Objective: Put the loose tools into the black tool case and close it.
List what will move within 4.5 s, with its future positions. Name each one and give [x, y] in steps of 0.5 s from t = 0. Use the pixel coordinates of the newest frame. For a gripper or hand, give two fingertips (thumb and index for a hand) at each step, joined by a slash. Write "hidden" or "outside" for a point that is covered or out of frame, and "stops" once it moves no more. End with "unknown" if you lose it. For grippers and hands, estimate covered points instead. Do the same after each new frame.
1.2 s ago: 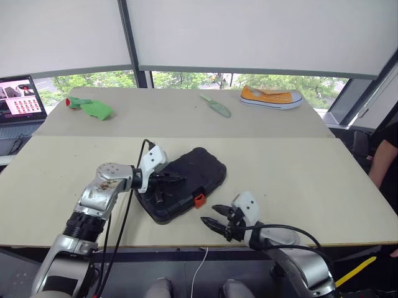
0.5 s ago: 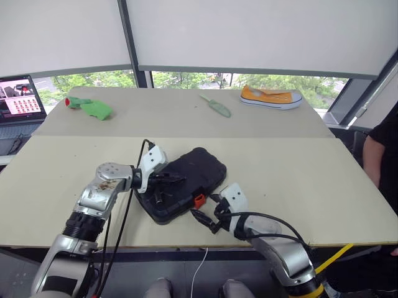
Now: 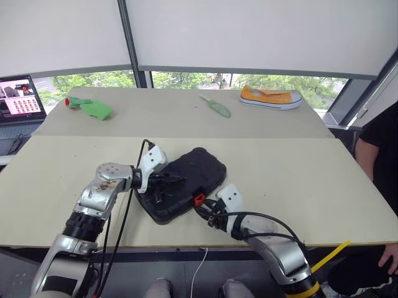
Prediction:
left gripper: [186, 179]/[186, 178] [187, 180]/[187, 178] [185, 179]/[185, 178] [184, 179]/[184, 177] [185, 179]/[185, 178] [185, 179]/[185, 178] [185, 179]/[185, 177] [184, 178]/[184, 176] [186, 179]/[186, 177] [135, 200]/[124, 182]
right gripper: [194, 207]/[202, 201] [200, 210]/[208, 203] [197, 208]/[207, 200] [194, 206]/[205, 197] [203, 215]/[218, 201] [196, 207]/[198, 205] [197, 204]/[198, 202] [197, 204]/[198, 201] [200, 197]/[202, 194] [239, 206]/[247, 188]
human hand: [379, 266]/[389, 274] [381, 268]/[391, 276] [381, 268]/[391, 276] [379, 266]/[390, 274] [381, 268]/[391, 276] [381, 268]/[391, 276] [381, 268]/[391, 276] [380, 268]/[390, 275] [381, 269]/[392, 277] [387, 263]/[395, 273]

